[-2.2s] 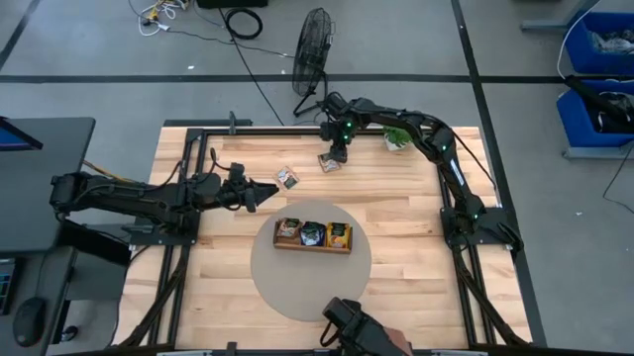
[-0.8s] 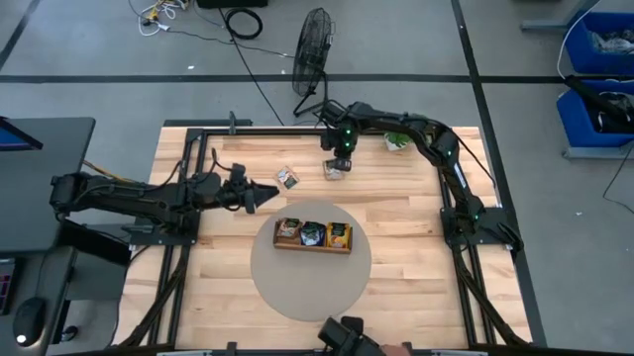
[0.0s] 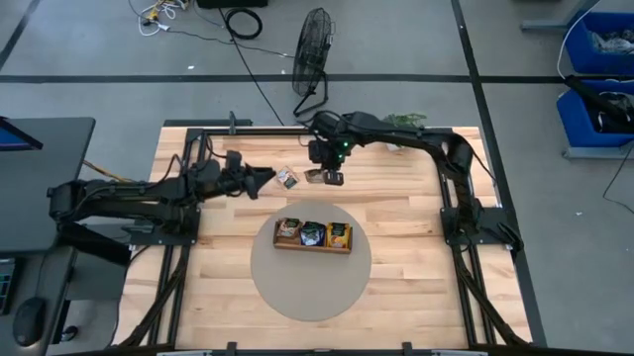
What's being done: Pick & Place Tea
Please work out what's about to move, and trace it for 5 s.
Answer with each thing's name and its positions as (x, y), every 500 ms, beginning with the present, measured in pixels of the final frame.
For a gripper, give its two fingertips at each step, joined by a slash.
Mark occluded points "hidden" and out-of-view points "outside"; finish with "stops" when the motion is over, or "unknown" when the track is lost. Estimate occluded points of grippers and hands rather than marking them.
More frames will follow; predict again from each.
brown tea bag: (315, 176) (306, 181) (298, 185) (299, 188) (299, 191) (298, 195) (293, 209) (288, 222) (287, 230) stops
robot's left gripper: (273, 169)/(276, 172) (275, 173)/(278, 178) (281, 179)/(283, 187) (290, 183)/(292, 191) (291, 185)/(292, 193) (292, 191)/(292, 191) (279, 202)/(279, 202) (276, 217)/(276, 217) (283, 226)/(283, 226) stops
robot's right gripper: (323, 169)/(323, 169) (312, 174)/(312, 174) (303, 180)/(303, 180) (302, 183)/(302, 183) (299, 184)/(299, 184) (297, 187)/(297, 186) (306, 179)/(308, 167) (310, 178)/(312, 164) stops

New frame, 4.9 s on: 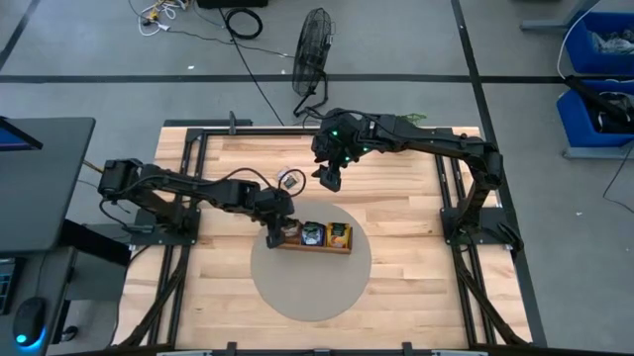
brown tea bag: (287, 178) (287, 178) (287, 178) (287, 178) (287, 178) (287, 178) (287, 178) (290, 179) (296, 181) (305, 185) (315, 189)
robot's left gripper: (287, 224)/(287, 225) (288, 218)/(291, 226) (286, 173)/(289, 180) (291, 153)/(293, 159) (287, 169)/(290, 174) (285, 183)/(287, 190) (284, 184)/(286, 191) (287, 189)/(288, 191) (292, 185)/(292, 185) (306, 193)/(306, 193) (311, 192)/(311, 192)
robot's right gripper: (312, 176)/(315, 162) (312, 176)/(315, 162) (303, 174)/(304, 160) (329, 156)/(333, 143) (357, 172)/(364, 164) (358, 181)/(365, 173) (358, 181)/(365, 173) (359, 180)/(367, 172) (358, 174)/(366, 170) (343, 176)/(350, 179) (330, 184)/(336, 192)

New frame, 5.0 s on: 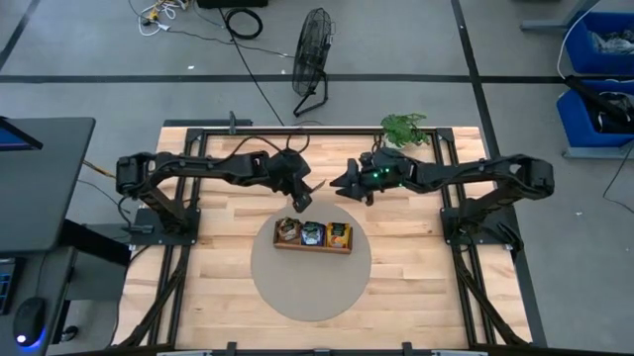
brown tea bag: (315, 189) (318, 195) (310, 201) (293, 220) (286, 229) stops
robot's left gripper: (311, 192)/(311, 192) (315, 199)/(315, 199) (310, 205)/(310, 205) (282, 229)/(282, 229) (272, 242)/(272, 242) (275, 235)/(275, 235) (280, 226)/(280, 228) (287, 220)/(287, 224) (291, 194)/(291, 198) (288, 192)/(287, 196) (282, 197)/(280, 202)
robot's right gripper: (330, 184)/(336, 192) (333, 184)/(339, 194) (334, 179)/(340, 186) (338, 172)/(343, 178) (338, 173)/(343, 179) (338, 174)/(343, 180) (338, 174)/(343, 179) (340, 169)/(344, 168) (357, 175)/(356, 162) (377, 174)/(373, 159) (394, 198)/(388, 182)

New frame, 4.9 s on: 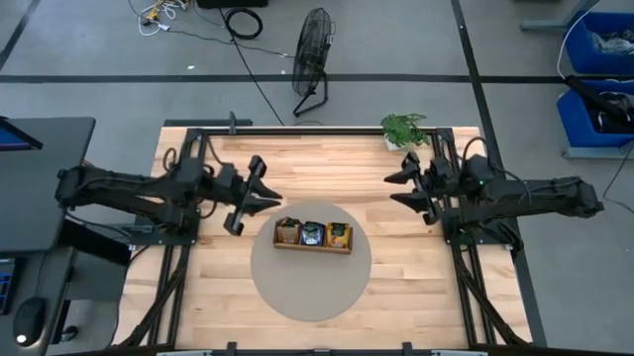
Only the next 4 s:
robot's left gripper: (284, 196)/(282, 201) (267, 210)/(266, 214) (252, 207)/(250, 210) (236, 205)/(234, 209) (238, 204)/(236, 208) (245, 209)/(244, 213) (247, 200)/(247, 203) stops
robot's right gripper: (390, 195)/(384, 179) (399, 208)/(393, 192) (407, 208)/(402, 193) (415, 208)/(410, 193) (399, 217)/(395, 203) stops

